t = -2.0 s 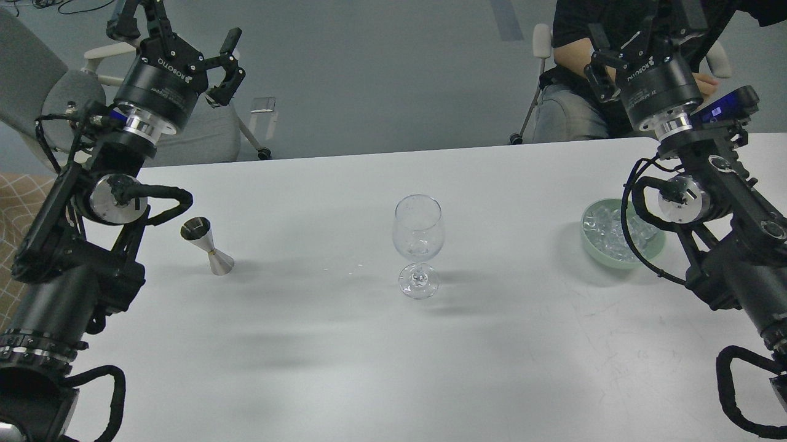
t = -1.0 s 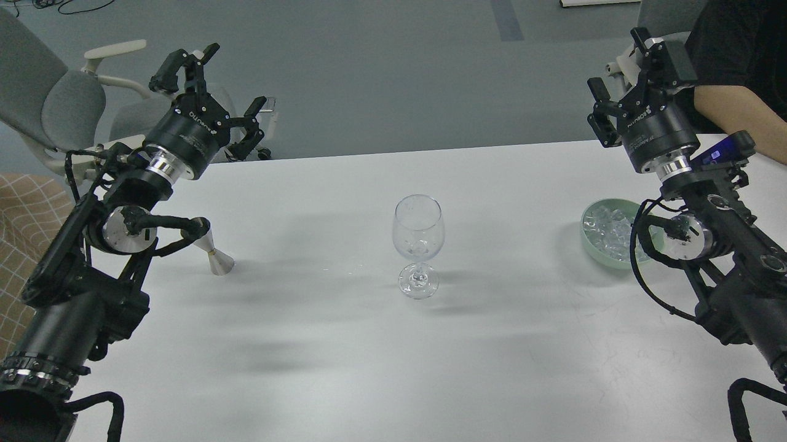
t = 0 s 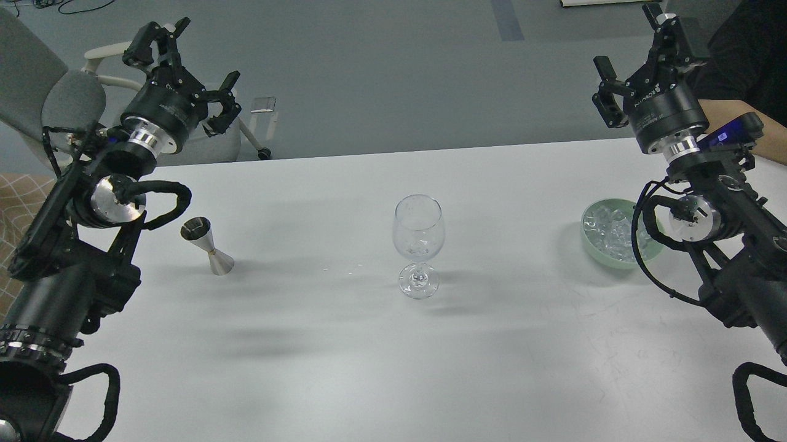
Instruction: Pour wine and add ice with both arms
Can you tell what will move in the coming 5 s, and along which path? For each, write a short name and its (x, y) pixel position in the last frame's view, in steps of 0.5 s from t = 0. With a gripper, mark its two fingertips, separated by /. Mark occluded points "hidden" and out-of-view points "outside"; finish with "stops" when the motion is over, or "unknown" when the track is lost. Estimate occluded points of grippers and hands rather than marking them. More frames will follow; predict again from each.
steel jigger: (208, 246) (208, 246) (208, 246) (208, 246) (208, 246) (209, 244) (212, 239) (210, 237) (210, 238) (208, 237) (212, 224)
robot's left gripper: (185, 20)/(233, 69) (189, 15)/(238, 65) (145, 33)/(206, 82) (105, 155)/(171, 188) (138, 239)/(198, 260) (174, 248)/(228, 265) (193, 228)/(243, 245) (193, 235)/(243, 250) (195, 223)/(243, 237) (205, 221)/(222, 225) (212, 221)/(216, 222)
robot's right gripper: (647, 8)/(601, 57) (646, 7)/(600, 56) (646, 13)/(600, 62) (639, 22)/(595, 70) (638, 26)/(595, 73) (626, 38)/(587, 84) (627, 41)/(589, 87) (628, 41)/(589, 87) (626, 48)/(587, 94) stops

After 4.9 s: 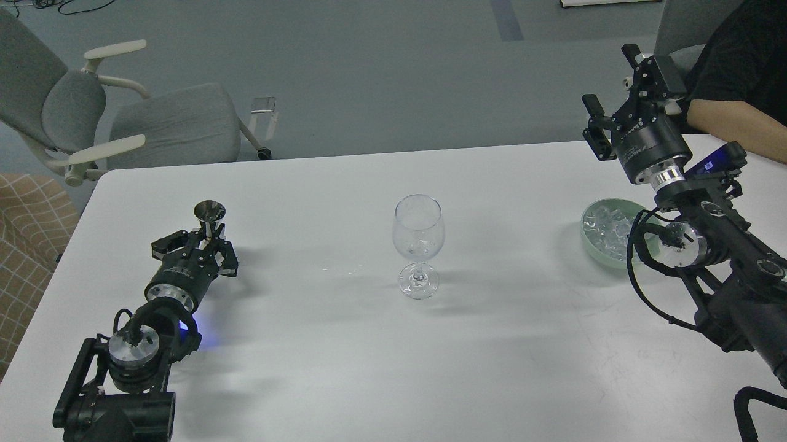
steel jigger: (211, 230) (215, 199) (245, 167) (290, 167) (321, 179) (346, 191) (355, 192) (360, 192) (360, 192) (362, 186) (360, 176)
robot's left gripper: (211, 221)/(217, 223) (215, 199)/(218, 200) (249, 155)/(253, 157) (301, 159)/(304, 161) (335, 177)/(338, 180) (352, 182)/(354, 185) (365, 182)/(367, 185) (367, 180)/(369, 184) (363, 177)/(365, 180) (364, 169)/(366, 172) (360, 158)/(361, 162)
robot's right gripper: (626, 51)/(588, 96) (627, 55)/(589, 100) (627, 57)/(589, 102) (626, 62)/(589, 106) (625, 65)/(587, 109) (624, 68)/(587, 112) (624, 75)/(587, 118) stops

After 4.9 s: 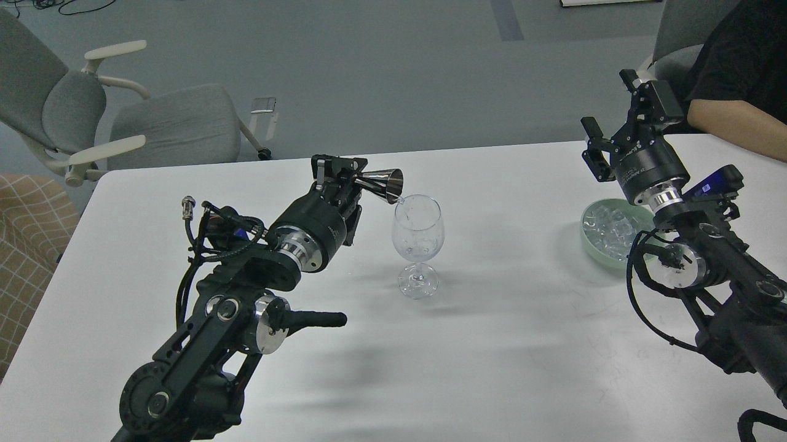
steel jigger: (363, 182) (349, 146) (324, 134) (276, 136) (242, 190) (218, 235) (215, 240) stops
robot's left gripper: (363, 163)/(364, 167) (355, 125)/(354, 129) (358, 128)/(358, 133) (251, 128)/(259, 134) (234, 200)/(245, 206) (212, 221)/(233, 229) (204, 221)/(232, 231) (191, 223)/(240, 241) (160, 259)/(209, 281) (33, 228)/(94, 259) (29, 66)/(86, 119)
robot's right gripper: (624, 75)/(587, 118) (624, 76)/(587, 119) (624, 81)/(587, 124) (620, 84)/(584, 127) (620, 84)/(584, 127) (619, 85)/(583, 127) (619, 85)/(583, 127) (619, 85)/(583, 128) (619, 88)/(583, 130) (638, 72)/(601, 116) (650, 61)/(612, 107)

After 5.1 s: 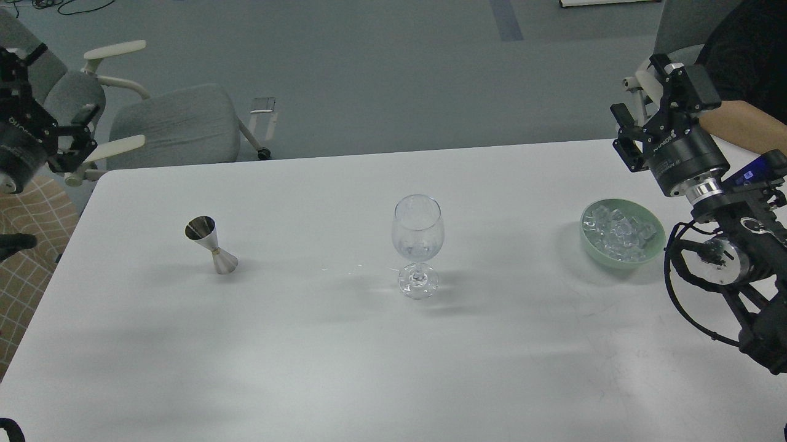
clear ice cube: (621, 228) (621, 228) (621, 228) (621, 228) (621, 228) (621, 228) (621, 228) (621, 228) (626, 217) (619, 134) (492, 120)
robot's left gripper: (38, 45)/(89, 101) (50, 37)/(105, 84) (136, 49)/(182, 95) (155, 53)/(200, 98) (159, 54)/(204, 99) stops
robot's right gripper: (654, 60)/(616, 106) (663, 54)/(625, 101) (676, 103)/(680, 138) (634, 199)/(676, 190) (610, 221)/(651, 208) (599, 228)/(626, 218) (599, 230)/(622, 221) (610, 228)/(619, 224) (623, 216)/(623, 216) (620, 132)/(620, 132) (473, 94)/(473, 94)

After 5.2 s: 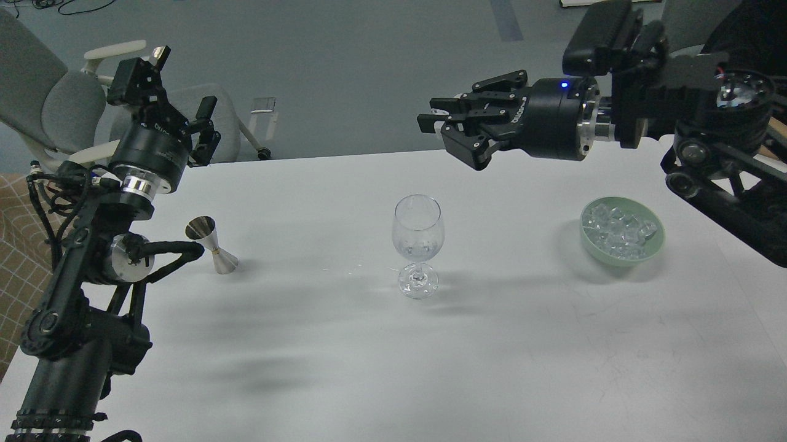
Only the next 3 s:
clear ice cube: (438, 120) (411, 195) (408, 196) (407, 196) (411, 216) (417, 247) (417, 247)
robot's left gripper: (162, 49)/(208, 94) (160, 49)/(206, 94) (163, 49)/(208, 95) (164, 50)/(209, 96) (161, 49)/(207, 95) (160, 47)/(206, 93) (149, 35)/(196, 83)
robot's right gripper: (426, 125)/(426, 125) (402, 198)/(402, 198) (403, 198)/(403, 198) (396, 204)/(403, 193) (393, 207)/(404, 190) (389, 153)/(424, 117) outside

